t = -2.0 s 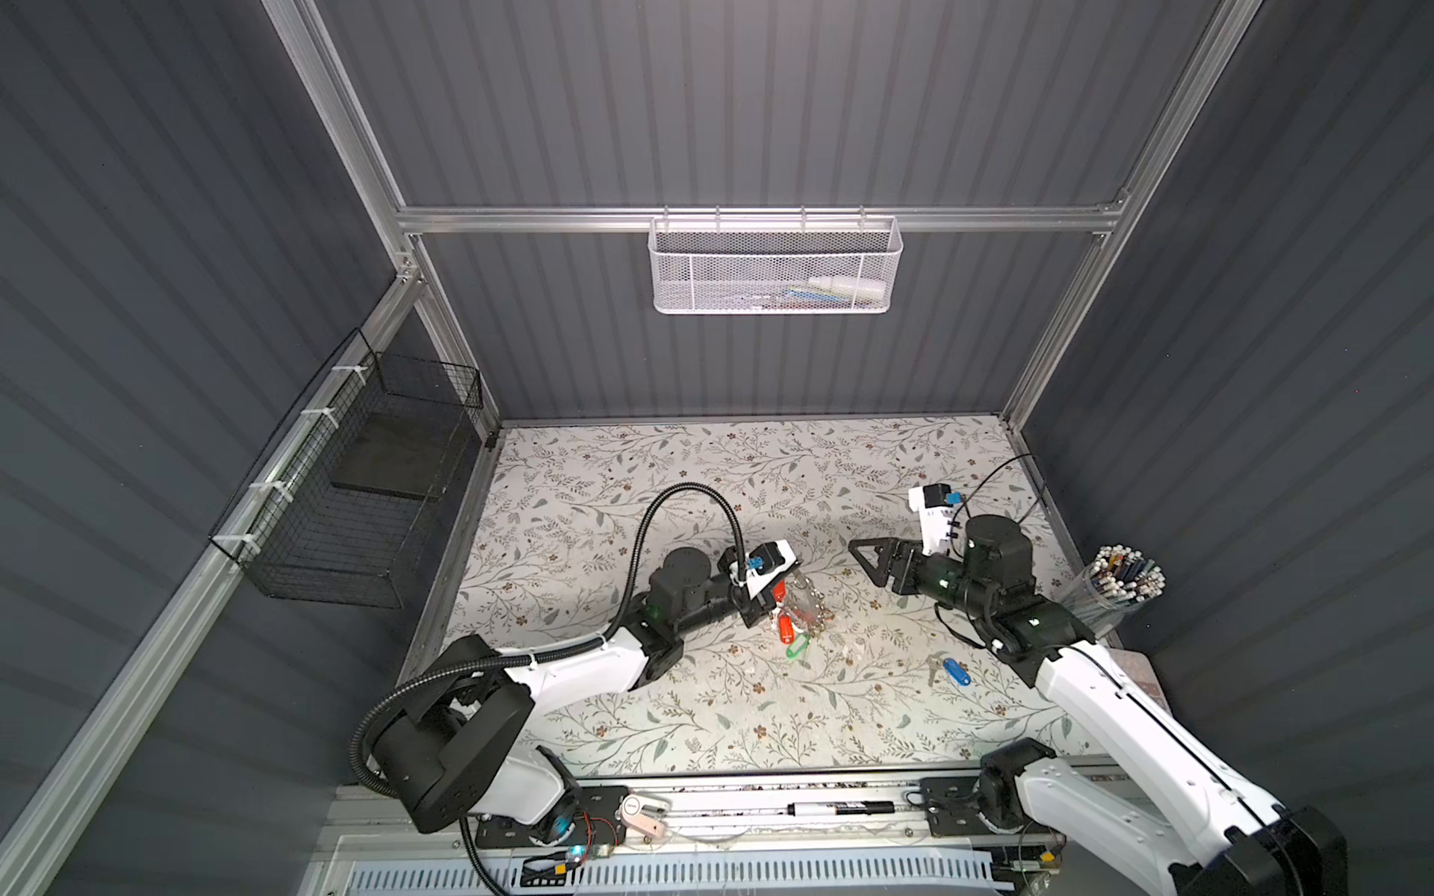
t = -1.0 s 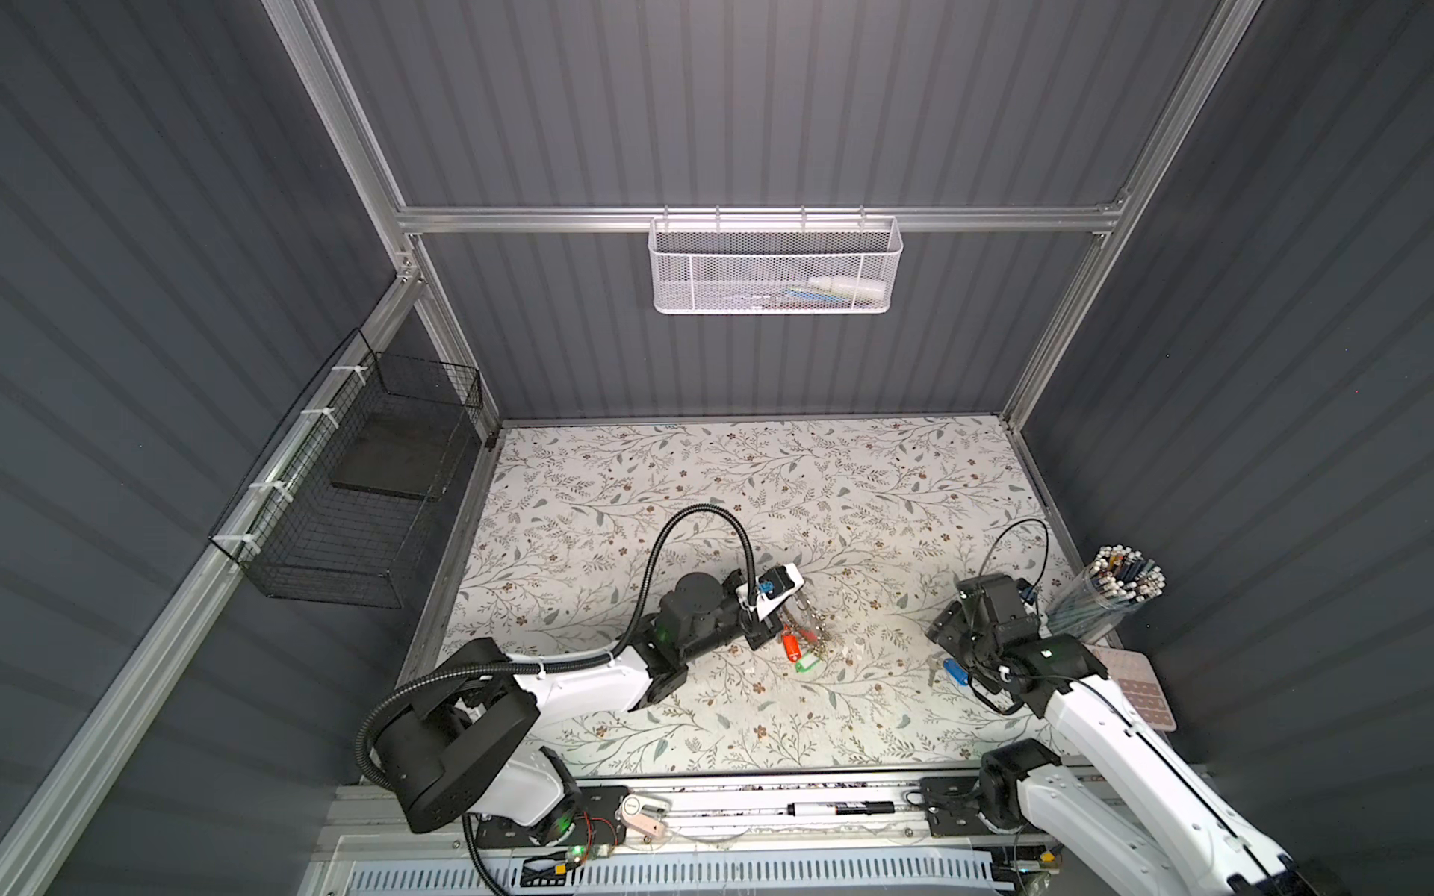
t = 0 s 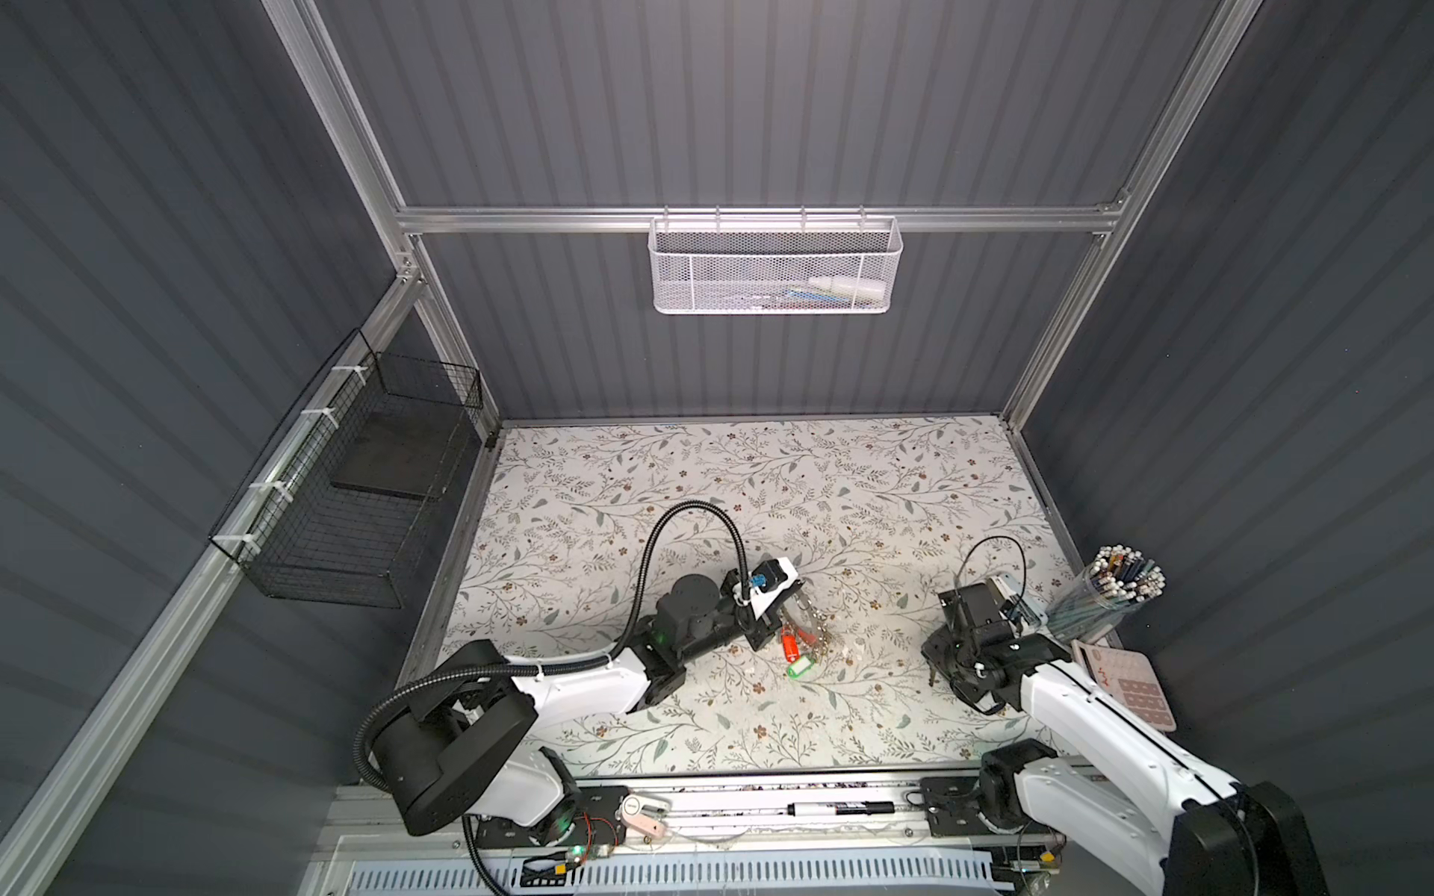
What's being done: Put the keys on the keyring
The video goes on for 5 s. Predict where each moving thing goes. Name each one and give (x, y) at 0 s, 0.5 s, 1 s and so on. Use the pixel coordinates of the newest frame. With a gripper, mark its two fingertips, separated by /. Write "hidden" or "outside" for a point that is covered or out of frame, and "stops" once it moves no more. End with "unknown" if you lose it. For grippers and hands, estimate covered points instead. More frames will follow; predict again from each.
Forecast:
key with blue tag: hidden hidden hidden hidden hidden hidden hidden (865, 584) (854, 579) (841, 578) (825, 584)
robot's right gripper: (932, 648)/(949, 667) (935, 659)/(947, 674) (938, 661)/(943, 667) (939, 653)/(946, 661) (940, 655)/(943, 658) (940, 653)/(940, 653) (912, 600)/(912, 600) (868, 568)/(868, 568) (854, 571)/(854, 571) (836, 578)/(836, 578) (824, 579)/(824, 579)

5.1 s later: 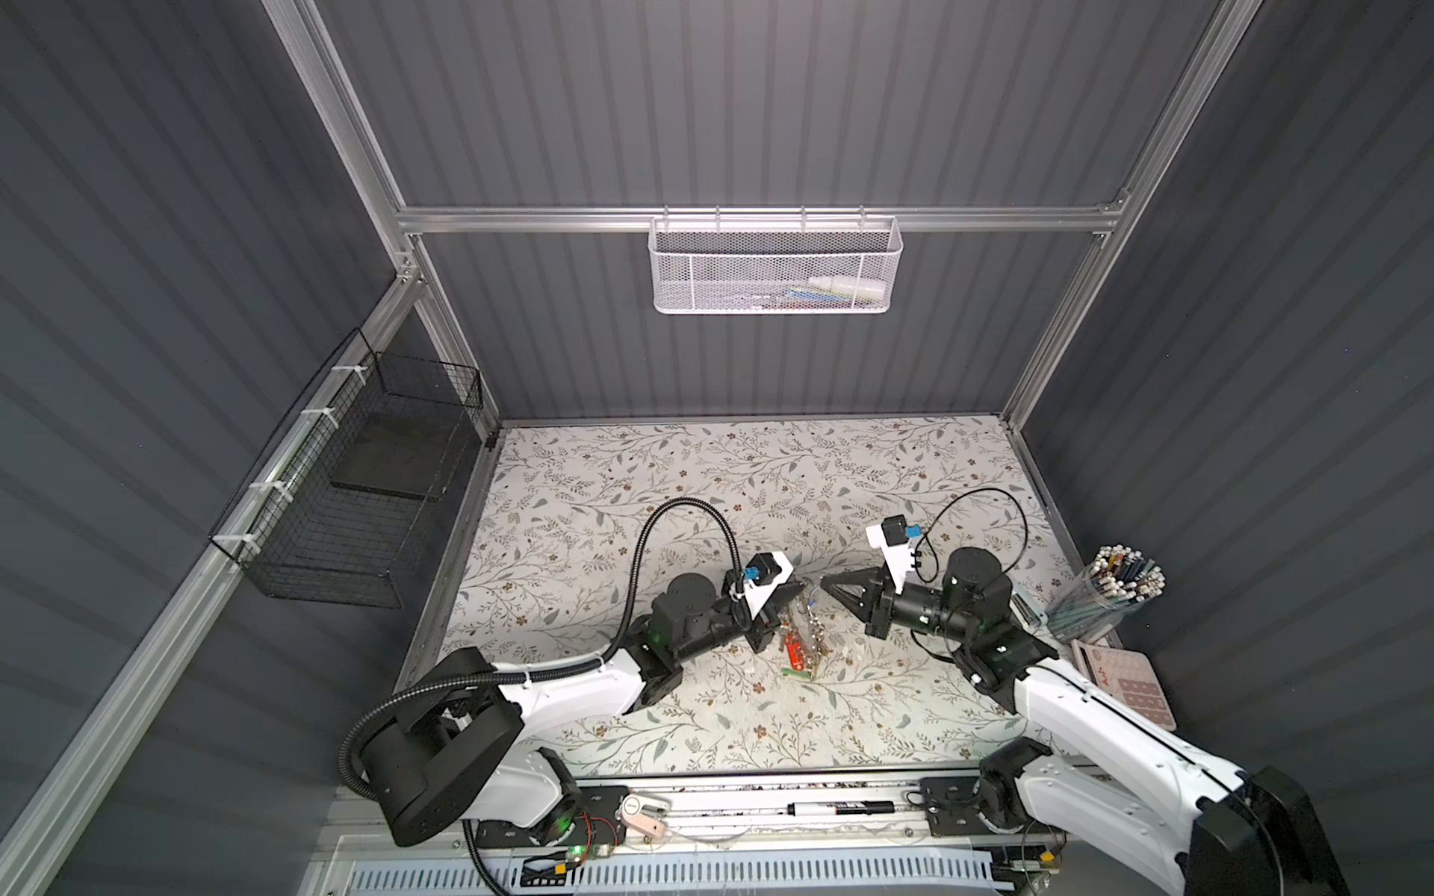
large metal keyring with tagged keys: (802, 623) (802, 623) (802, 623) (802, 623) (801, 621) (800, 620) (804, 619) (808, 618) (812, 600) (818, 567) (818, 540)
key with blue tag: (822, 585) (816, 585) (811, 585) (811, 585) (810, 585) (807, 585) (817, 581) (827, 576) (838, 569) (852, 568) (860, 558)
robot's left gripper: (803, 587)/(803, 587) (803, 587)/(803, 587) (804, 589)/(804, 589) (803, 590)/(804, 590) (801, 587)/(801, 587) (801, 586)/(801, 586) (801, 585)/(801, 586) (802, 580)/(802, 580) (804, 564)/(804, 565) (802, 523)/(802, 523) (804, 485)/(805, 486)
robot's right gripper: (822, 580)/(822, 580) (816, 580)/(816, 579) (812, 581)/(812, 581) (811, 581)/(811, 581) (811, 581)/(811, 581) (810, 582)/(810, 582) (817, 571)/(817, 571) (835, 566)/(835, 566) (847, 560)/(847, 560) (861, 558)/(861, 558) (871, 548)/(871, 548)

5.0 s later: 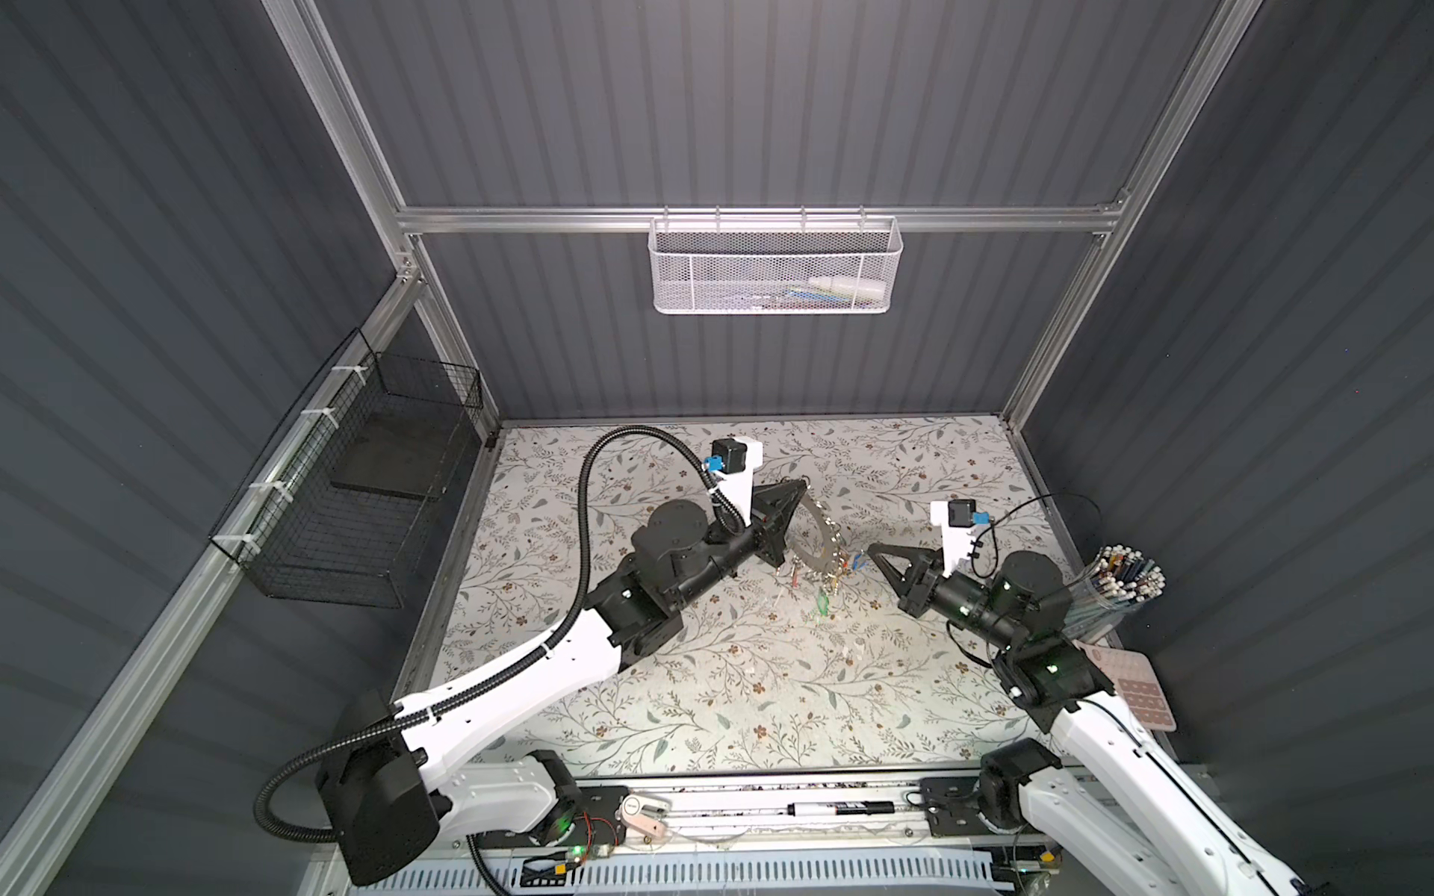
large metal keyring with tagged keys: (818, 540) (813, 549) (828, 572) (835, 605) stops
key with blue tag: (860, 558) (860, 562) (863, 563) (860, 569) (855, 579) stops
robot's left gripper: (804, 485)/(805, 486) (804, 496)/(804, 497) (821, 527)/(822, 528) (837, 564)/(837, 565) (838, 571)/(839, 572) stops
robot's right gripper: (870, 549)/(870, 548) (872, 553)/(872, 553) (871, 553)/(871, 553) (873, 558)/(873, 558) (863, 572)/(863, 572) stops

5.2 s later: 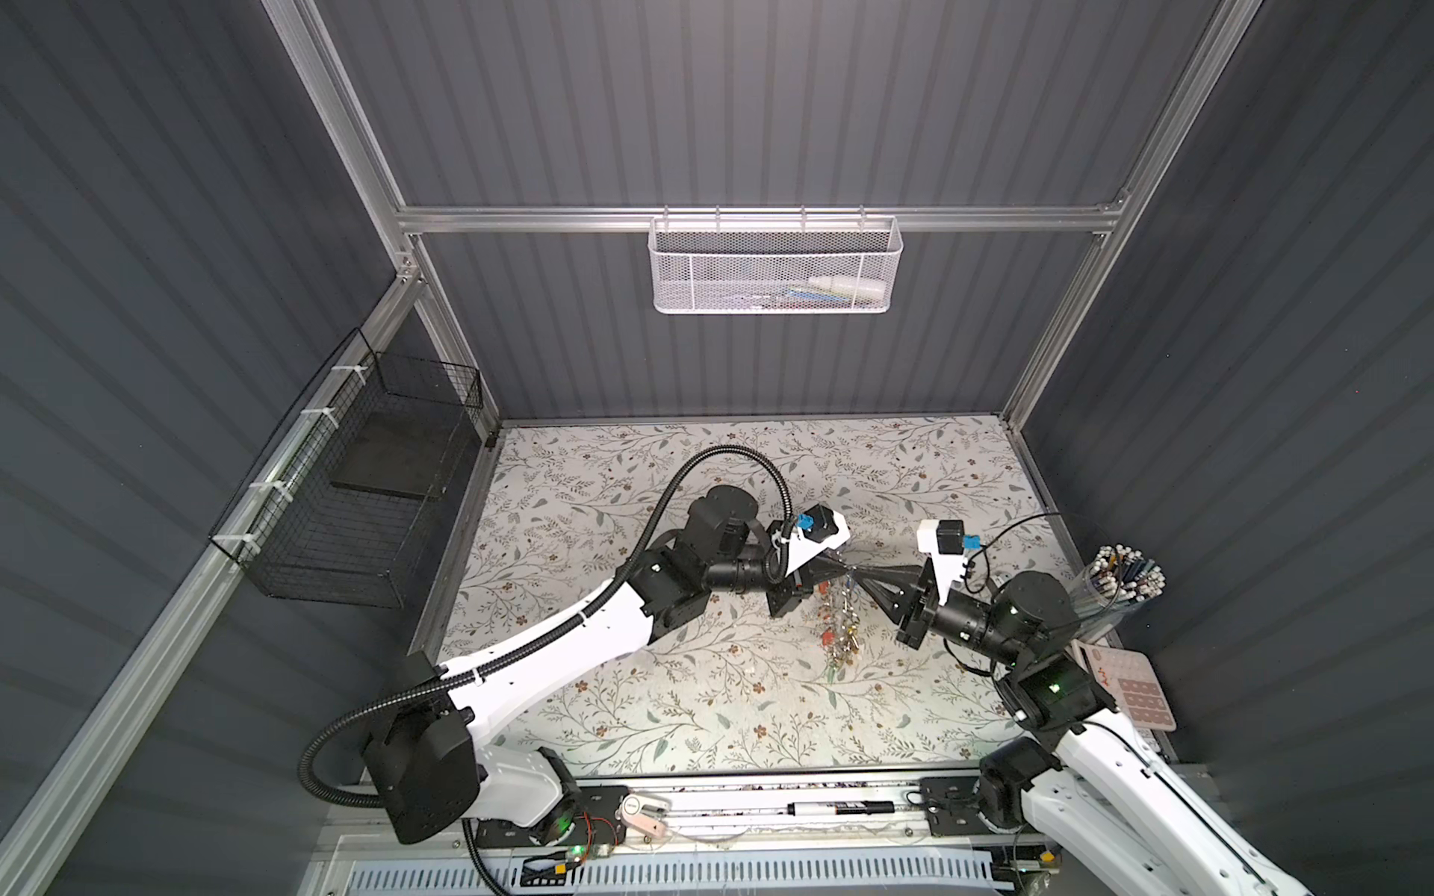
large metal keyring with tagged keys: (838, 612) (839, 614) (840, 618) (840, 615) (837, 614) (833, 615) (830, 616) (793, 606) (781, 600) stops
key with blue tag: (849, 587) (850, 586) (852, 585) (850, 583) (847, 582) (845, 582) (843, 582) (816, 618) (824, 623) stops
robot's left gripper: (846, 572)/(846, 572) (845, 576)/(846, 577) (843, 576)/(843, 576) (840, 575)/(840, 575) (837, 575)/(837, 575) (836, 569)/(836, 570) (828, 571)/(828, 571) (776, 560)/(777, 560) stops
robot's right gripper: (853, 572)/(853, 572) (856, 570)/(856, 570) (854, 569)/(854, 569) (851, 569)/(851, 569) (849, 567)/(849, 567) (847, 568)/(847, 568) (851, 566)/(851, 566) (861, 610)/(861, 610) (852, 615)/(853, 615) stops

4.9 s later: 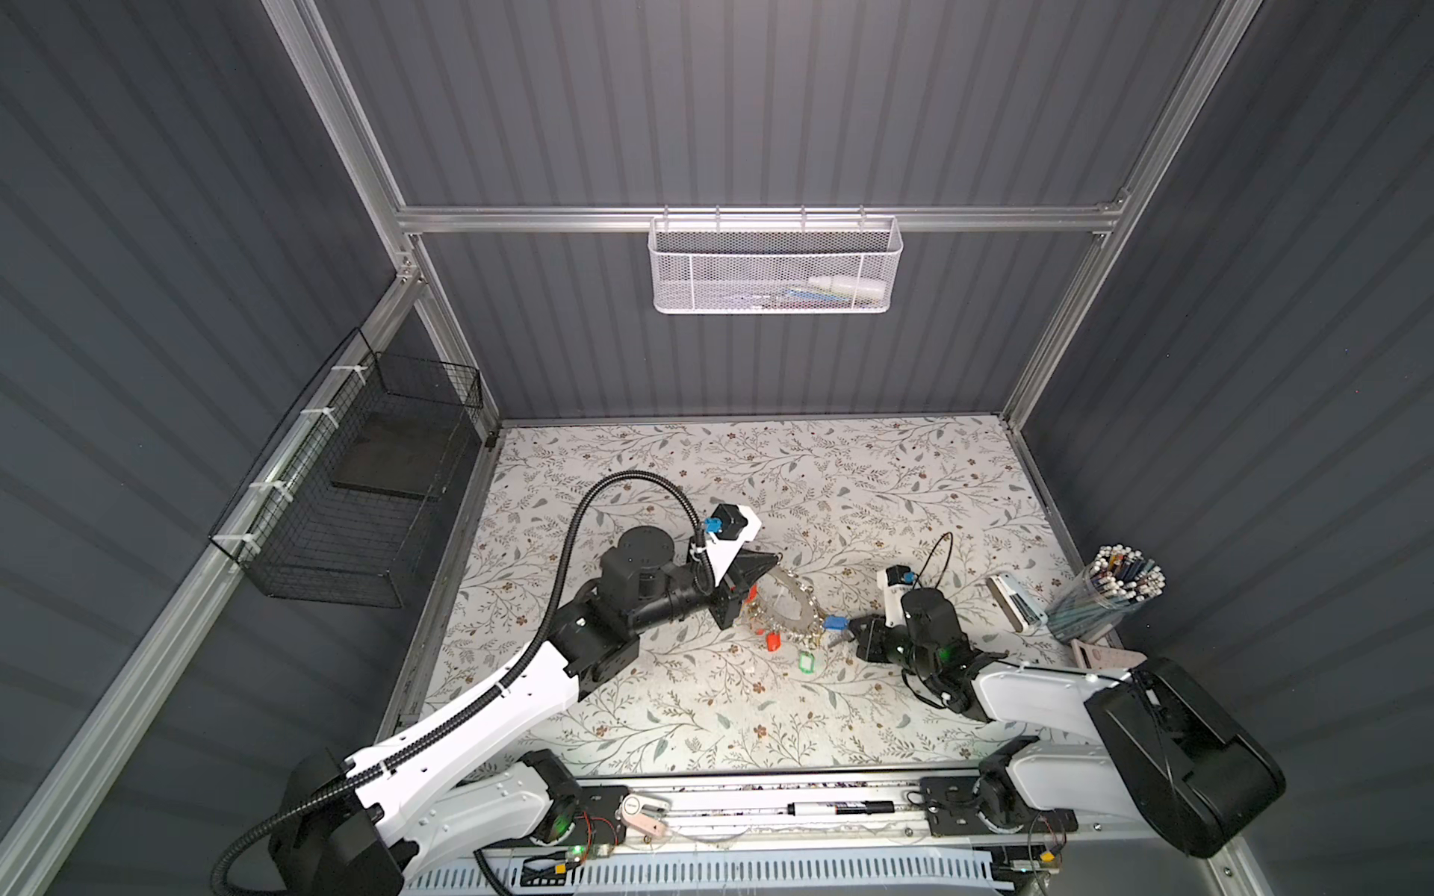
robot's right gripper: (850, 622)/(850, 622) (846, 616)/(856, 617) (859, 564)/(875, 563) (826, 544)/(833, 530) (803, 565)/(806, 552) (796, 561)/(797, 554) stops

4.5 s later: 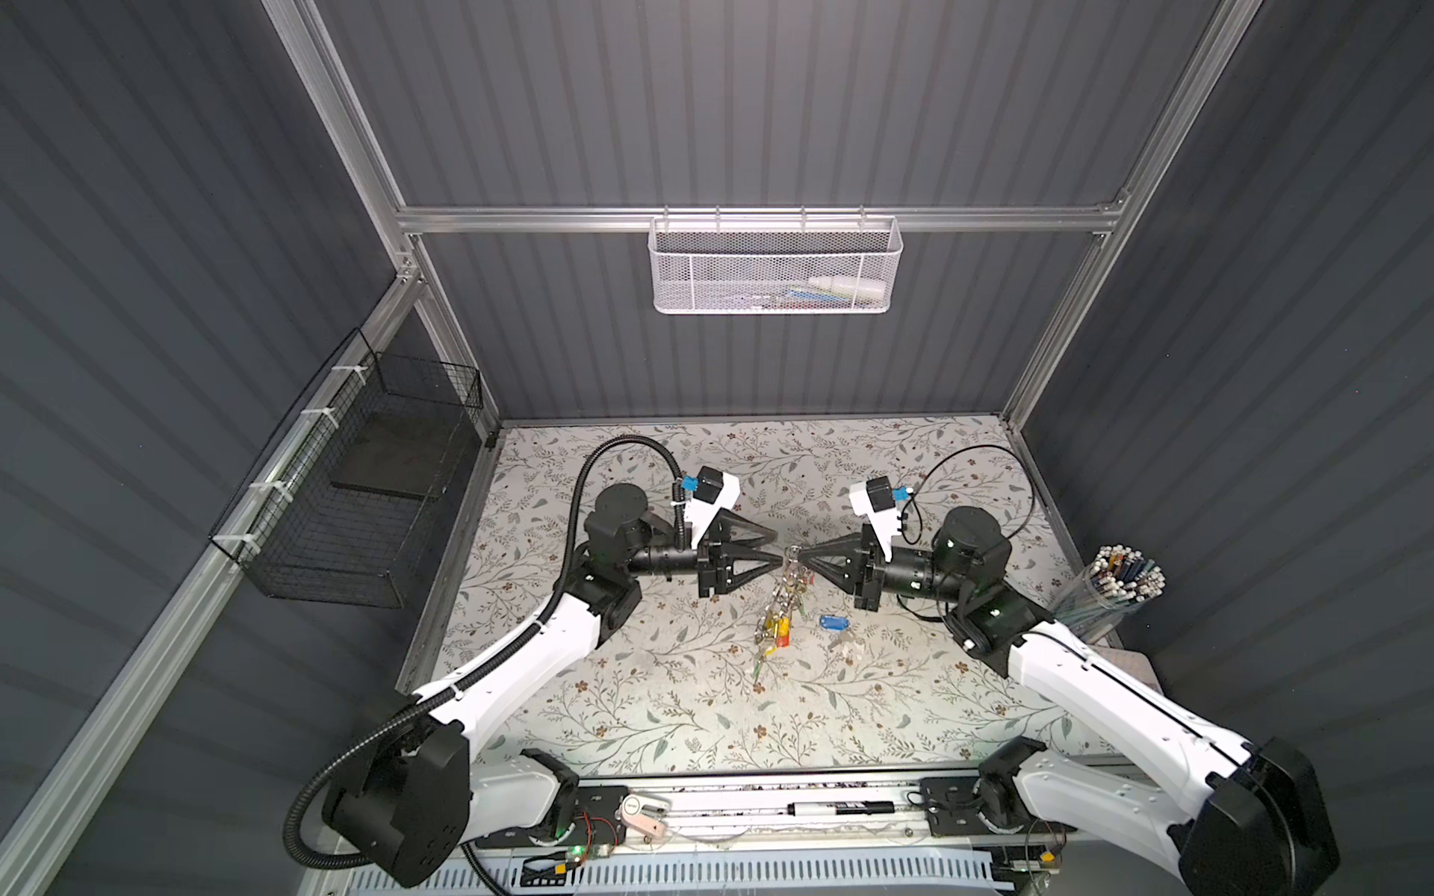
robot's left gripper: (776, 537)/(780, 560) (782, 541)/(783, 555) (787, 548)/(787, 554) (790, 554)/(790, 555) (790, 553)/(790, 553) (789, 555)/(789, 556) (795, 554)/(795, 554) (797, 556)/(798, 557) (798, 554)/(799, 557) stops
robot's right gripper: (799, 553)/(799, 553) (799, 551)/(799, 551) (799, 551)/(799, 551) (800, 550)/(800, 550) (799, 549)/(799, 549) (816, 545)/(819, 532) (810, 550)/(811, 538) (803, 553)/(803, 550) stops

